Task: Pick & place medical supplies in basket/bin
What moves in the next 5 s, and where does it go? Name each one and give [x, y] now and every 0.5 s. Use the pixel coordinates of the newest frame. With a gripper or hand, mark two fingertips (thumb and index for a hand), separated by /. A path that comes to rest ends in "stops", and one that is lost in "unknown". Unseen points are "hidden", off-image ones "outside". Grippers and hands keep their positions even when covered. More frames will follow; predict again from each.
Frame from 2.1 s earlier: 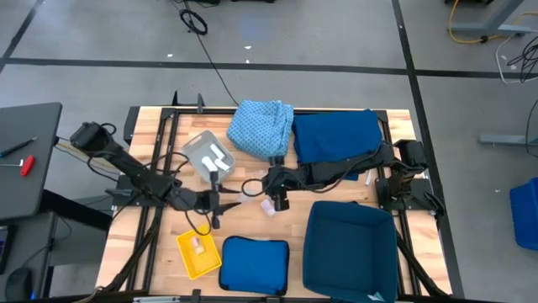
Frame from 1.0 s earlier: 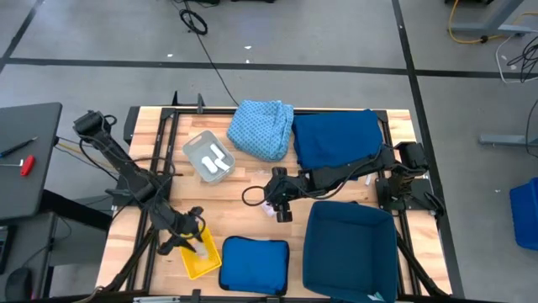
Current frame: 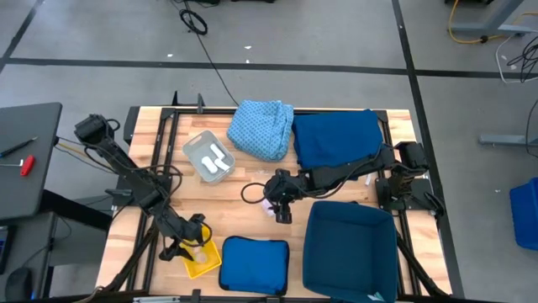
pale pink wrapped bandage roll: [268, 207] hidden hidden hidden [252, 198] [245, 192] [236, 189] stops
robot's left gripper: [203, 246]/[193, 260] [216, 223]/[209, 239] [223, 206]/[220, 223] [228, 193]/[227, 211] [228, 186]/[228, 203] [228, 185]/[228, 202] [229, 181]/[230, 198] [231, 180]/[231, 196] [235, 183]/[235, 199] [238, 187]/[238, 196] [238, 186]/[238, 196]
robot's right gripper: [269, 209]/[269, 195] [269, 213]/[270, 200] [270, 205]/[271, 195] [264, 203]/[264, 196] [254, 202]/[254, 195] [242, 196]/[242, 189] [239, 193]/[239, 185] [238, 193]/[238, 185] stops

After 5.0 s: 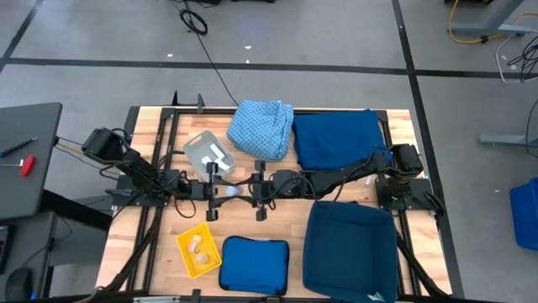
pale pink wrapped bandage roll: [233, 191] [232, 193] [232, 204] [223, 228] [212, 242] [203, 250] [200, 252] stops
robot's left gripper: [238, 186]/[238, 196] [238, 187]/[238, 197] [238, 200]/[237, 209] [231, 226]/[227, 235] [220, 243]/[214, 251] [208, 254]/[201, 261] [208, 251]/[202, 259] [215, 244]/[205, 258] [225, 220]/[220, 237] [231, 220]/[224, 235] [240, 198]/[236, 214]
robot's right gripper: [235, 195]/[235, 183] [240, 198]/[239, 183] [250, 202]/[249, 188] [260, 204]/[258, 191] [261, 205]/[260, 191] [262, 205]/[260, 192] [262, 205]/[260, 192] [262, 205]/[260, 192] [249, 204]/[248, 190] [240, 204]/[238, 189] [254, 165]/[256, 153]

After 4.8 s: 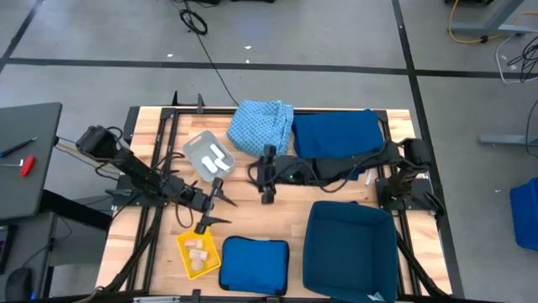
light blue patterned gown: [261, 130] [261, 130] [261, 130] [261, 130] [260, 130] [260, 130] [262, 134] [270, 144] [280, 157] [291, 161] [304, 164]
robot's left gripper: [237, 206]/[231, 222] [242, 188]/[240, 203] stops
robot's right gripper: [245, 180]/[246, 166] [267, 155]/[269, 143] [274, 151]/[277, 137] [275, 156]/[278, 140] [271, 155]/[274, 139] [271, 159]/[273, 148] [274, 158]/[274, 157] [281, 152]/[281, 152] [298, 159]/[298, 159] [307, 162]/[307, 161] [323, 159]/[323, 158]

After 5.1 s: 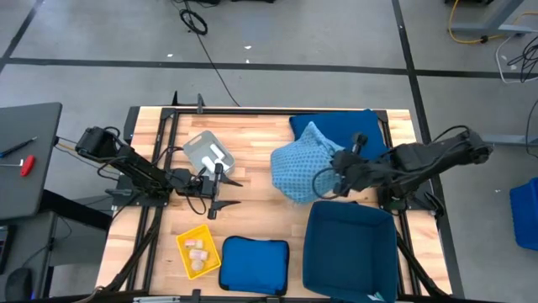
light blue patterned gown: [307, 165] [322, 174] [329, 204] [328, 221] [325, 231] [325, 237] [324, 244] [321, 245] stops
dark teal fabric basket: [350, 252] [350, 252] [350, 252] [350, 252] [348, 251] [341, 250] [338, 250] [333, 250] stops
robot's right gripper: [327, 158]/[327, 158] [350, 158]/[350, 158] [356, 197]/[356, 197] [359, 235]/[359, 235] [346, 260]/[346, 259] [332, 274]/[332, 273] [321, 282]/[322, 281] [317, 286]/[321, 273] [313, 285]/[319, 269] [314, 273]/[319, 255] [304, 234]/[312, 216]

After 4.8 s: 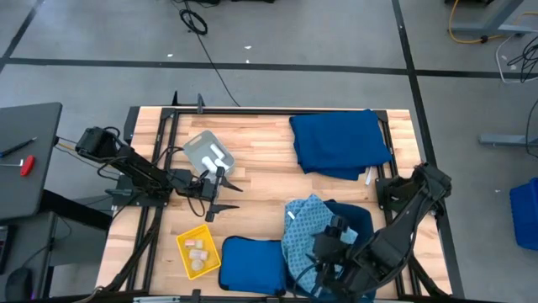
robot's right gripper: [307, 255]/[312, 236] [301, 204]/[313, 188] [299, 166]/[309, 153] [261, 178]/[264, 161] [290, 149]/[295, 134] [305, 129]/[311, 117] [294, 142]/[299, 131] [299, 145]/[305, 134] [301, 147]/[307, 136] [303, 151]/[308, 141] [308, 149]/[310, 138]

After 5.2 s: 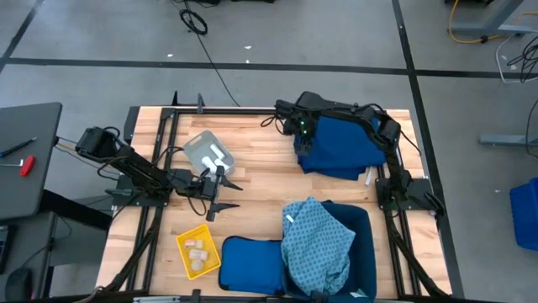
black and blue pen-like tool: [17, 147] [17, 147] [17, 147] [17, 147] [17, 147] [24, 131] hidden hidden hidden hidden hidden
human hand: outside outside outside outside [12, 104]/[6, 112] [32, 109]/[27, 116] outside outside outside outside outside
robot's right gripper: [307, 149]/[309, 139] [295, 146]/[295, 146] [245, 133]/[245, 133] [226, 100]/[226, 100] [253, 116]/[253, 116] [292, 129]/[292, 129] [306, 145]/[306, 145] [311, 155]/[311, 155] [314, 158]/[314, 158] [326, 157]/[326, 157] [339, 158]/[340, 156]

